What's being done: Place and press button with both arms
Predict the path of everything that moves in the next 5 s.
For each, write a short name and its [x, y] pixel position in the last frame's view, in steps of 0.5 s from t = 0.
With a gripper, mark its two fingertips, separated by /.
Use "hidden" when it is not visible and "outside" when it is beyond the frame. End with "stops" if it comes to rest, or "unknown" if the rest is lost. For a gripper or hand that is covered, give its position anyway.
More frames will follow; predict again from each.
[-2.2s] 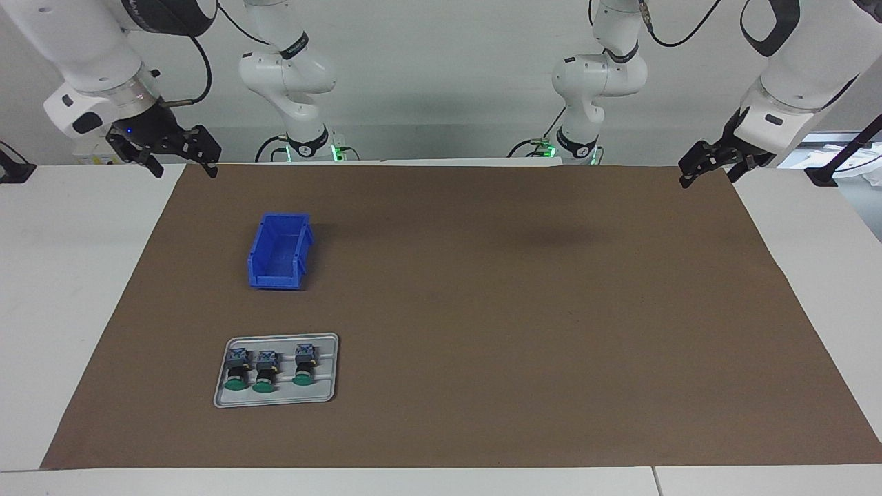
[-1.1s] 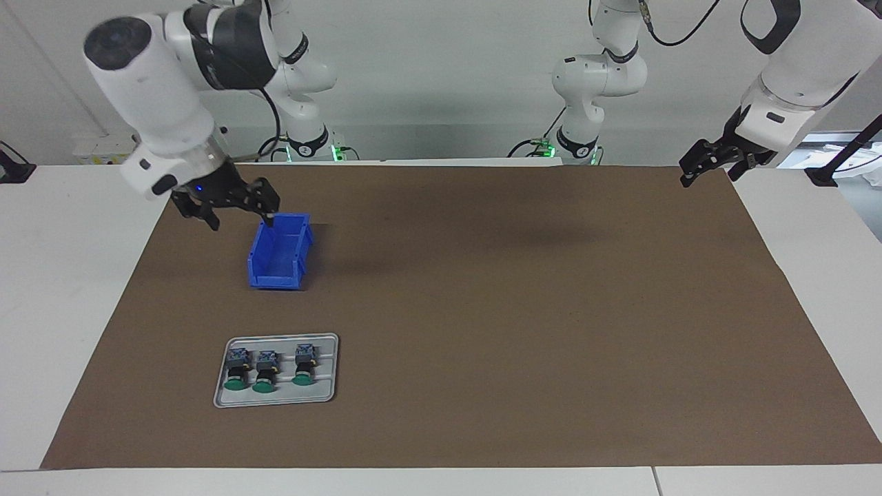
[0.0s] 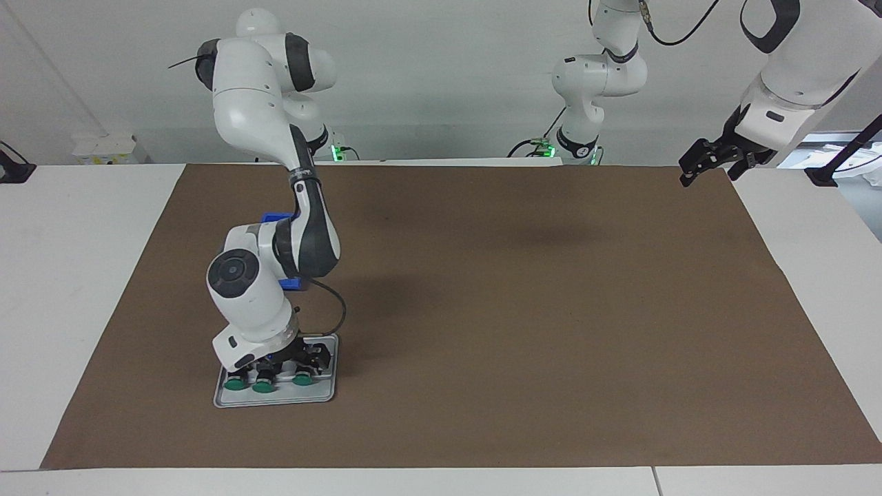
green push button: [305, 364] [304, 364] [303, 362] [348, 335] [419, 294] [465, 271] stops
robot's left gripper: [688, 182]/[732, 175] [688, 182]/[733, 175] [689, 181]/[733, 174] [689, 181]/[733, 174] [688, 181]/[733, 174] [688, 181]/[733, 174] [688, 181]/[733, 174] [688, 181]/[733, 174] [689, 181]/[733, 173] [676, 187]/[714, 171] [629, 197]/[655, 173]
robot's right gripper: [279, 367]/[317, 371] [286, 367]/[321, 370] [294, 366]/[313, 367] [302, 335]/[322, 337] [410, 287]/[427, 295] [466, 264]/[472, 279] [465, 270]/[467, 284] [459, 266]/[461, 283] [450, 257]/[451, 289] [346, 246]/[362, 279] [232, 205]/[260, 231]

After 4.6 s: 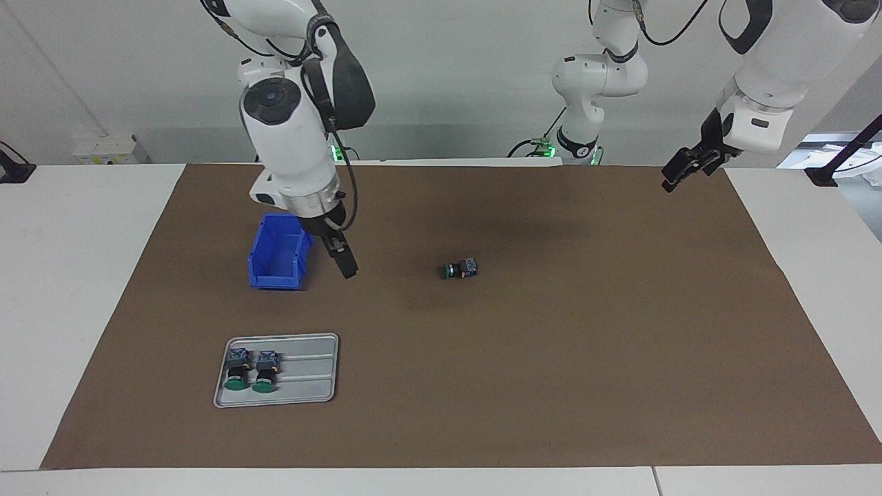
robot's left gripper: [671, 187]/[708, 171] [620, 200]/[645, 175] [560, 228]/[575, 195] [516, 249]/[525, 216] [484, 259]/[488, 225] [468, 269]/[468, 236] [462, 276]/[459, 244] [458, 280]/[452, 249] [456, 281]/[451, 256] [456, 281]/[453, 264] [454, 279]/[452, 268]
robot's right gripper: [334, 244]/[352, 276] [219, 198]/[250, 222] [176, 183]/[224, 190] [175, 178]/[223, 183] stops

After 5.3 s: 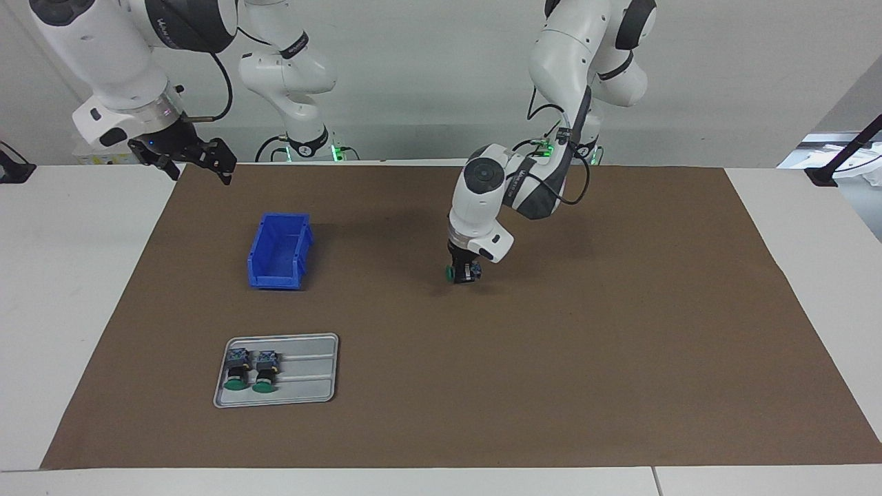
green push button: [463, 273] [476, 265] [483, 264] [493, 263] [507, 261] [516, 260] [513, 256] stops
robot's left gripper: [461, 283]/[458, 272] [470, 272]/[469, 260] [476, 272]/[476, 259] [487, 271]/[486, 259] [502, 269]/[501, 258] [513, 269]/[510, 258] [509, 264]/[505, 254] stops

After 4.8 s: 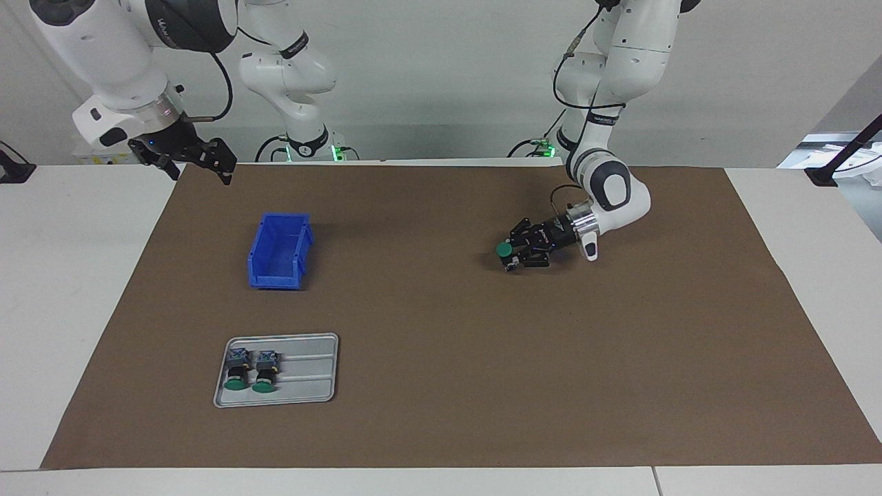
robot's left gripper: [504, 263]/[499, 254] [505, 264]/[500, 254] [507, 266]/[501, 252] [516, 271]/[506, 253] [525, 271]/[509, 243] [527, 264]/[511, 237] [527, 257]/[519, 231] [527, 250]/[532, 227] [519, 244]/[536, 227] [515, 240]/[536, 231] [513, 247]/[522, 244]

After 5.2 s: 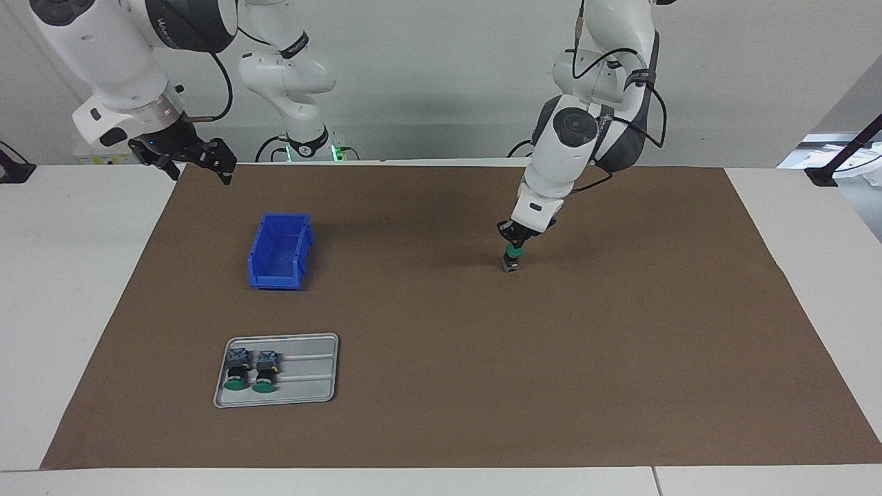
robot's left gripper: [515, 247]/[519, 246] [515, 245]/[517, 244] [515, 248]/[517, 247] [515, 250]/[517, 250] [516, 251]/[516, 251] [516, 249]/[521, 247] [545, 250]/[571, 242] [604, 234]/[639, 223] [647, 209]/[688, 200] [673, 194]/[715, 184] [677, 194]/[719, 184]
robot's right gripper: [178, 176]/[226, 181] [178, 176]/[226, 181] [178, 176]/[226, 181] [178, 176]/[226, 181] [178, 176]/[226, 181] [178, 176]/[226, 181] [178, 176]/[226, 181] [178, 176]/[226, 181] [178, 176]/[226, 181] [183, 168]/[231, 172] [288, 190]/[336, 185]

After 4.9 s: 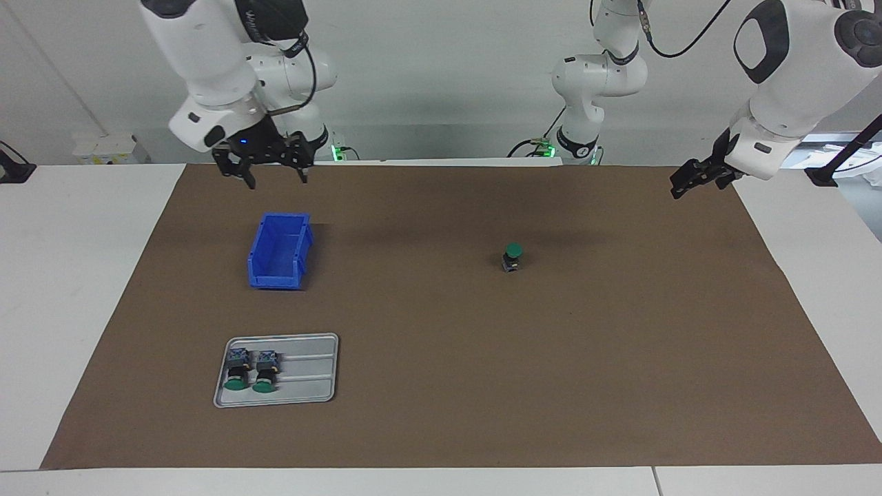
green push button: [511, 258] [511, 258] [511, 258] [511, 258] [511, 258] [511, 258] [508, 259] [447, 263] [326, 248] [261, 243] [269, 253]
robot's right gripper: [259, 186]/[306, 181] [414, 214]/[457, 213] [481, 240]/[521, 240] [499, 258]/[535, 254] [494, 262]/[527, 257] [498, 266]/[519, 262] [502, 266]/[515, 263] [446, 271]/[461, 270] [280, 250]/[296, 249] [259, 243]/[274, 243] [266, 256]/[280, 256]

